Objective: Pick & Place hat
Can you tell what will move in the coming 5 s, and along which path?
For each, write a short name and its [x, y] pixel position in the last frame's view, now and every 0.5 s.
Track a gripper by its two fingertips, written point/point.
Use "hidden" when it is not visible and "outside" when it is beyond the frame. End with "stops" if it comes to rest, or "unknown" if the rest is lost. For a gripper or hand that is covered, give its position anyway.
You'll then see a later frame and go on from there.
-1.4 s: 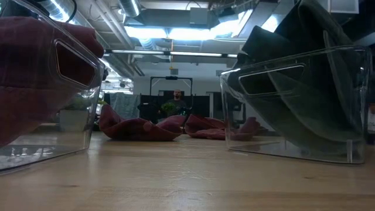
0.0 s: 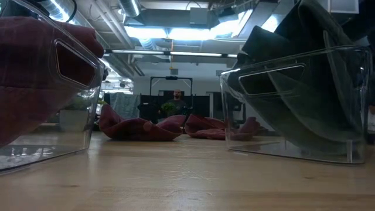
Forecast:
robot's left gripper: [105, 84]/[104, 79] [105, 78]/[105, 67] [108, 64]/[106, 56] [147, 51]/[144, 47] [186, 58]/[186, 56] [203, 84]/[205, 84] [207, 109]/[207, 113] [207, 122]/[206, 128] [210, 136]/[208, 143] [211, 142]/[210, 145] [201, 141]/[201, 141]

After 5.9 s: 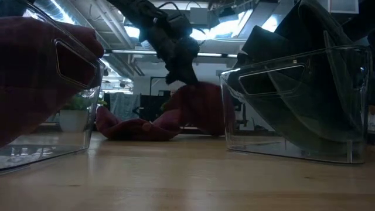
maroon baseball cap: [202, 108] [196, 93] [184, 70] [175, 44] [174, 21] hidden hidden hidden hidden hidden hidden
robot's left gripper: [196, 92]/[196, 92] [193, 69]/[193, 69] [186, 37]/[186, 37] [177, 9]/[177, 9] outside outside outside outside outside outside outside

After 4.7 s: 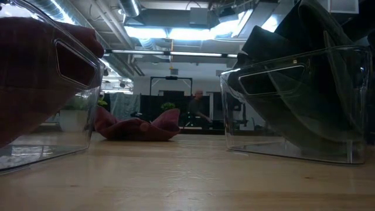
maroon baseball cap: hidden hidden hidden [9, 10] [18, 22] [25, 29] [36, 38] [39, 41] stops
robot's left gripper: outside outside outside outside outside outside outside [35, 11]/[32, 9] [53, 34]/[24, 20] [94, 31]/[73, 20] [131, 38]/[126, 32]

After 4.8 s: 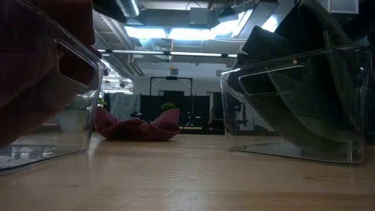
maroon baseball cap: [138, 125] [138, 125] [138, 125] [138, 125] [138, 125] [138, 125] [138, 125] [138, 125] [138, 125] [142, 121] [146, 100]
robot's left gripper: [123, 28]/[114, 20] [139, 37]/[138, 30] [142, 66]/[140, 65] [140, 107]/[135, 108] [149, 122]/[144, 124] [147, 133]/[141, 137] [142, 137]/[136, 141] [145, 139]/[139, 143] [142, 140]/[141, 141] [142, 137]/[142, 137] [163, 91]/[163, 91]

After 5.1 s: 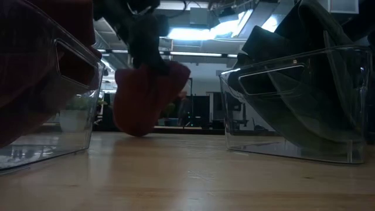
maroon baseball cap: [147, 95] [155, 80] [160, 56] [169, 34] [173, 12] hidden hidden hidden [13, 11] [15, 15] [19, 21]
robot's left gripper: [166, 83]/[166, 83] [170, 55]/[170, 54] [173, 30]/[173, 30] [178, 8]/[178, 8] outside outside outside outside outside outside outside

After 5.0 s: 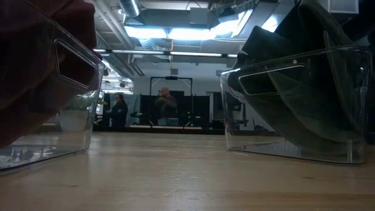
maroon baseball cap: [40, 46] [40, 47] [41, 47] [41, 50] [42, 52] [43, 53] [42, 50] [42, 50] [40, 50] [40, 66] [44, 68]
maroon baseball cap: [19, 21] [19, 24] [20, 27] [22, 31] [26, 31] [27, 32] [23, 32] [23, 32] [23, 32] [30, 55] [39, 57]
clear plastic bin with maroon caps: [41, 91] [41, 91] [41, 91] [41, 91] [41, 91] [41, 91] [41, 91] [41, 91] [41, 91] [45, 94] [48, 97]
robot's left gripper: outside outside outside [7, 34]/[6, 33] [46, 38]/[29, 23] outside outside outside outside outside [30, 7]/outside

